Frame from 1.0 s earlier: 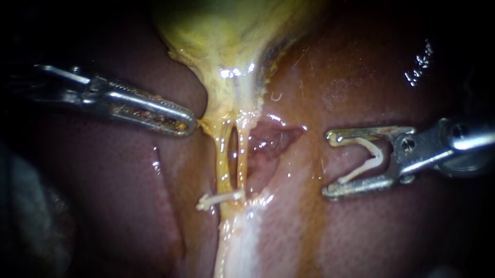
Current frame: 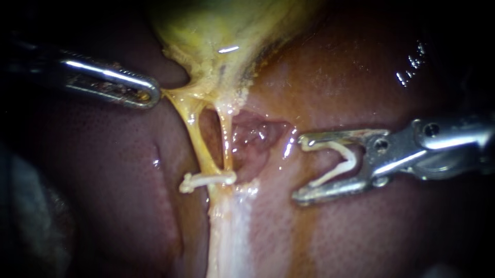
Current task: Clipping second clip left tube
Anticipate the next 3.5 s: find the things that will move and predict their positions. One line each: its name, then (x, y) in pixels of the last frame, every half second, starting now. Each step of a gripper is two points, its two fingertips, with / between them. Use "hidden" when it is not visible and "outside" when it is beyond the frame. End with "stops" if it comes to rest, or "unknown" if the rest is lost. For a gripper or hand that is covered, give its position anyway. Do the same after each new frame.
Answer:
white surgical clip: (330, 163) (266, 167) (243, 172) (235, 168) (214, 173) (200, 182) (198, 193) (200, 197)
white surgical clip: (207, 181) (209, 182) (208, 184) (209, 184) (207, 186) (203, 190) (200, 198) (200, 202)
yellow tissue tube: (201, 145) (202, 146) (202, 147) (202, 147) (201, 147) (198, 151) (196, 157) (197, 160)
left gripper: (159, 92)/(158, 98) (163, 94)/(162, 100) (165, 95)/(164, 101) (167, 95)/(165, 101) (167, 96)/(166, 102) stops
right gripper: (299, 140)/(293, 198) (235, 147)/(224, 200) (213, 154)/(204, 203) (210, 150)/(199, 196) (193, 154)/(179, 202) (170, 166)/(161, 214) (165, 180)/(160, 226) (165, 188)/(162, 220)

